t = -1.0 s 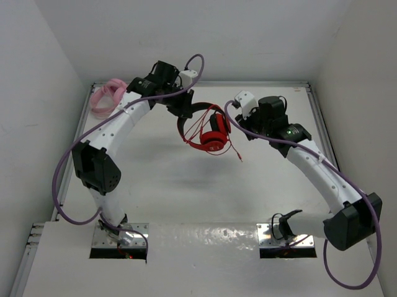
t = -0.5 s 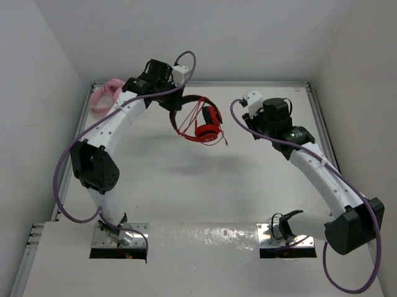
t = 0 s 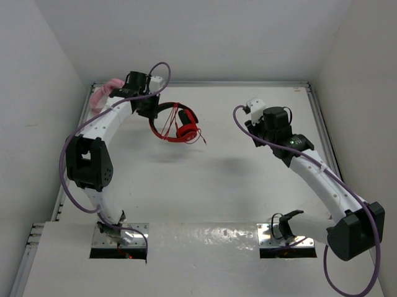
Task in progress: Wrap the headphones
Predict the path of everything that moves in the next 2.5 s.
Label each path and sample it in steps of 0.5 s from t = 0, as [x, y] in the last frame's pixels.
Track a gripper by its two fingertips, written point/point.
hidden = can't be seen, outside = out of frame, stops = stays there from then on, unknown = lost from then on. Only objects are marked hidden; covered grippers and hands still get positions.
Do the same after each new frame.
red headphones with cable: [174, 123] [183, 126] [227, 141] [258, 155] [260, 161] [260, 161]
robot's left gripper: [157, 116]/[158, 117] [167, 120]/[168, 120] [224, 129]/[225, 130] [243, 145]/[245, 147] [235, 139]/[251, 148] [161, 83]/[183, 90]
robot's right gripper: [253, 134]/[260, 130] [258, 133]/[265, 130] [280, 119]/[289, 118] [284, 135]/[294, 134] [282, 139]/[294, 139] [276, 146]/[293, 146]

